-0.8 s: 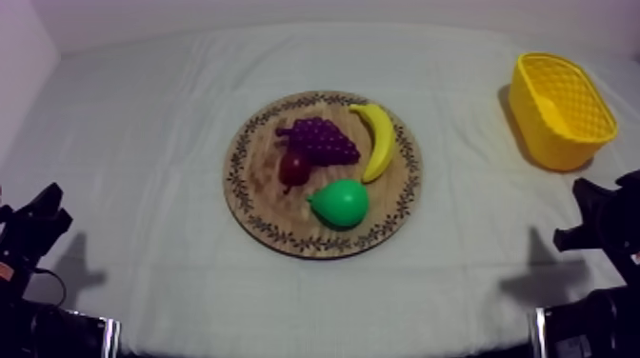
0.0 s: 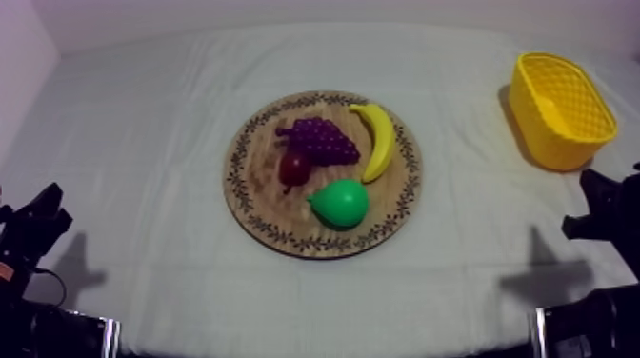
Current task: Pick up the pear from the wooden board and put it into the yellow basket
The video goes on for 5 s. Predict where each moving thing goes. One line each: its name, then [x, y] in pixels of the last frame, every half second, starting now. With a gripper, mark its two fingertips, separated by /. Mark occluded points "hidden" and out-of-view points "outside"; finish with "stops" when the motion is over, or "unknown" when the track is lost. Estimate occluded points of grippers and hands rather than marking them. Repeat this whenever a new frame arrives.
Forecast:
green toy pear: [340, 203] [340, 203] [340, 203] [340, 203] [340, 203] [340, 203] [340, 203] [343, 197] [358, 165] [373, 133] [512, 3]
robot's right gripper: [592, 175]/[593, 175] [618, 79]/[618, 79] outside [481, 28]/[481, 28] [421, 113]/[424, 102] [398, 159]/[410, 98] [367, 193]/[376, 135] [345, 221]/[354, 169] [354, 223]/[359, 185] [381, 163]/[389, 130] [501, 27]/[527, 15]

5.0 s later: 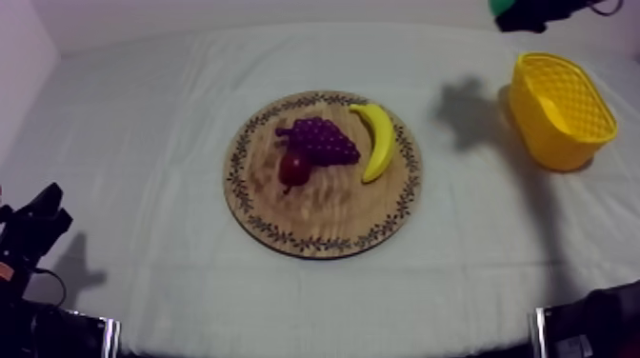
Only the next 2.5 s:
green toy pear: [512, 3] [586, 34] [543, 110] [550, 124] [556, 132] [563, 130]
robot's right gripper: [501, 27]/[527, 15] [572, 45]/[602, 49] [551, 57]/[591, 61] [578, 49]/[612, 53] [593, 95]/[603, 93] [580, 171]/[581, 170]

